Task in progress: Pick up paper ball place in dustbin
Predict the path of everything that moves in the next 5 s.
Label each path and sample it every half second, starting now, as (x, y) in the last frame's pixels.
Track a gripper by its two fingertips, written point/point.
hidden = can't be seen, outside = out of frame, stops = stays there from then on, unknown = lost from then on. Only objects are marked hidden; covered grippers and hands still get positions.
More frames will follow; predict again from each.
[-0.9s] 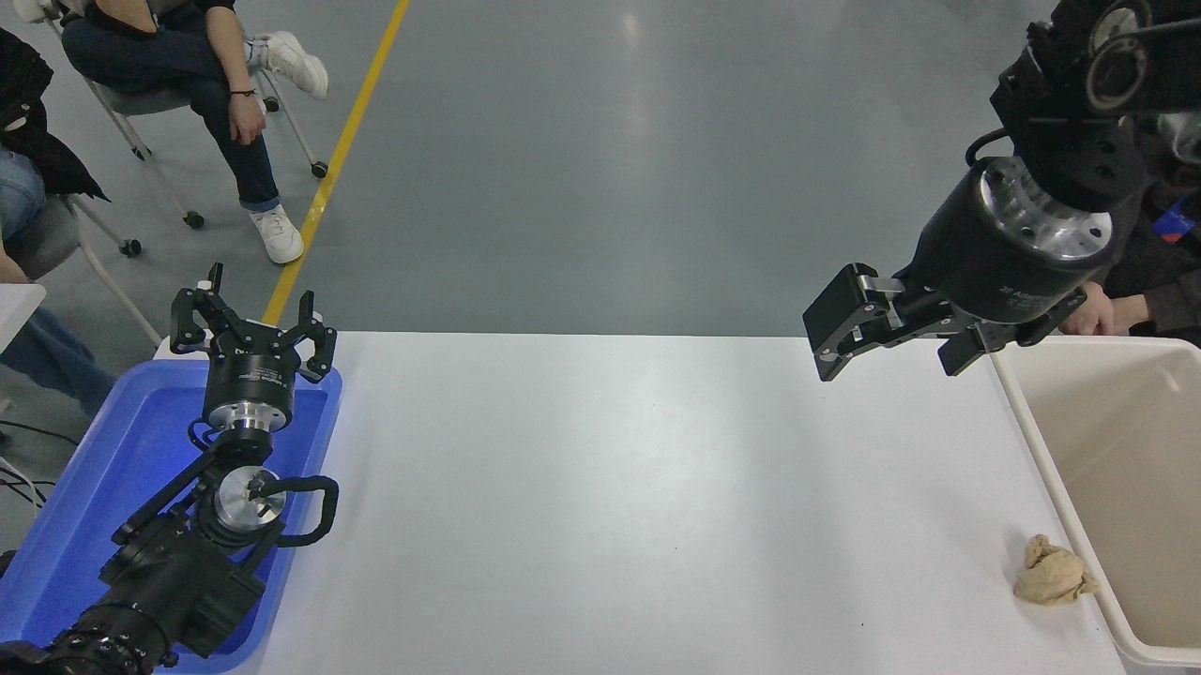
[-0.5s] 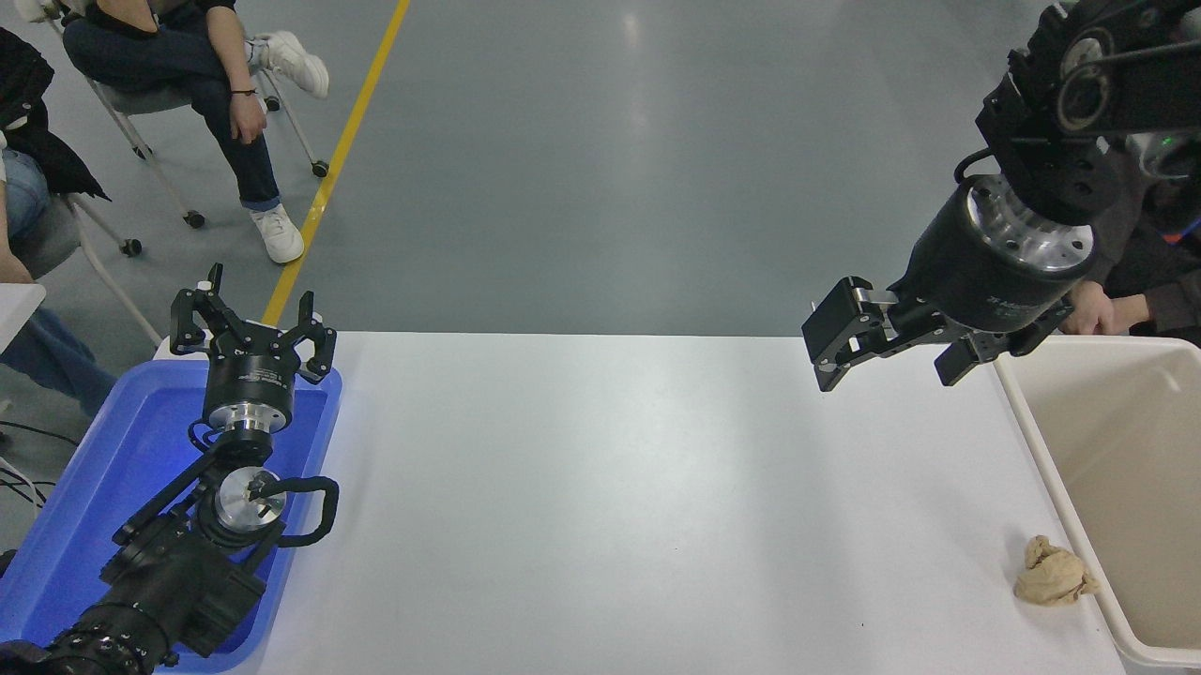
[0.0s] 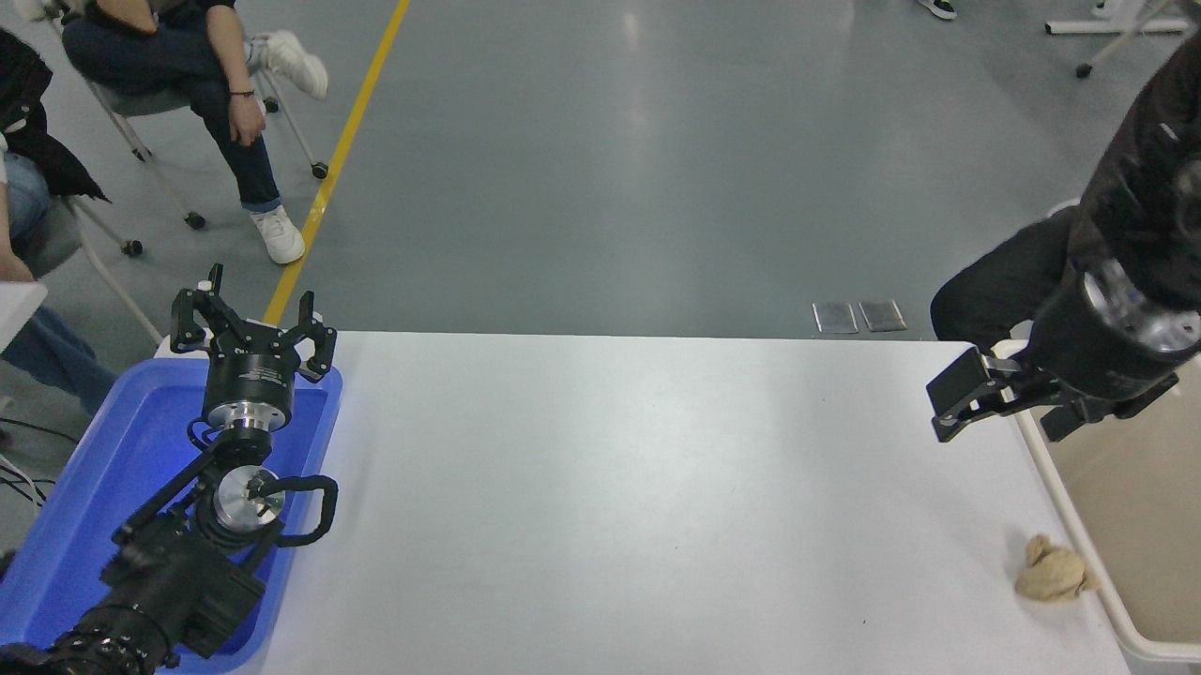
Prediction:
crumpled brown paper ball: (1053, 572) (1053, 572) (1050, 570) (1040, 566) (1039, 560) (1026, 554) (1062, 517) (1160, 400) hidden hidden hidden
robot's right gripper: (924, 428)/(1027, 428) (1043, 532)/(1135, 536) (1068, 568)/(1158, 577) (1037, 552)/(1122, 565) (1007, 563)/(1084, 575) (1032, 561)/(1032, 561) (1062, 526)/(1062, 526) (1192, 395)/(1192, 395) outside outside outside

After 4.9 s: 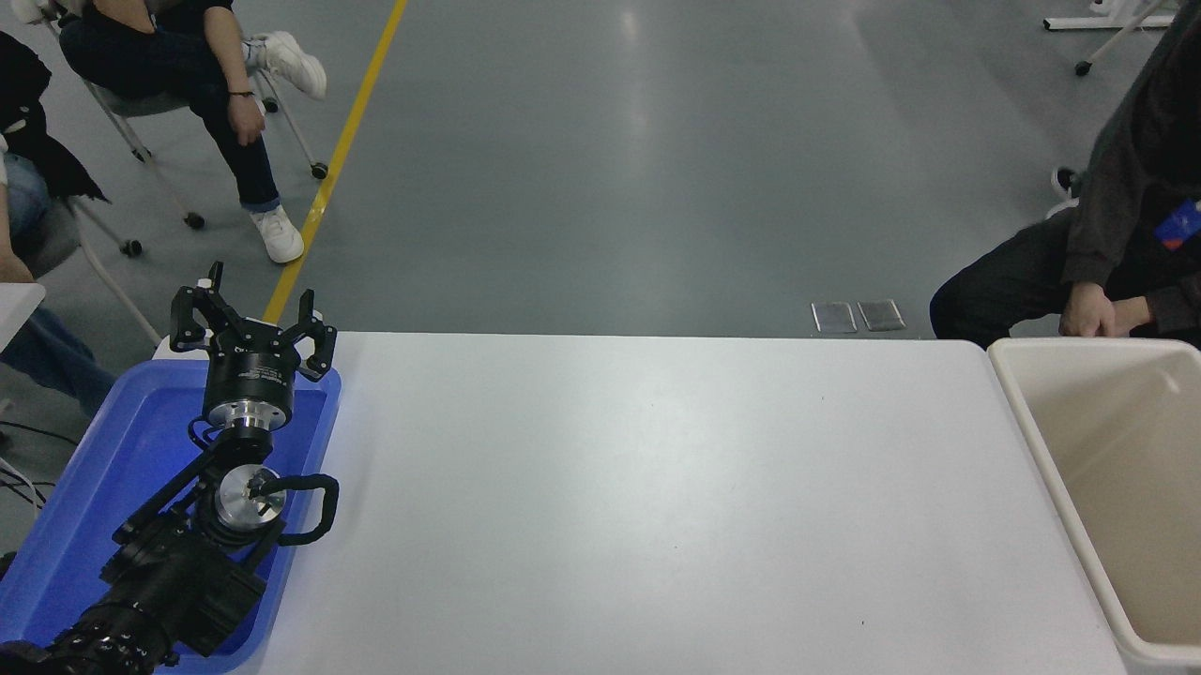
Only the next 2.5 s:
crumpled brown paper ball: hidden (1173, 482) (1100, 516) hidden hidden hidden
robot's right gripper: outside (1161, 487)/(1197, 497) (1088, 475)/(1170, 511) (1054, 342)/(1091, 401) (960, 238)/(904, 300) (929, 280)/(858, 318)

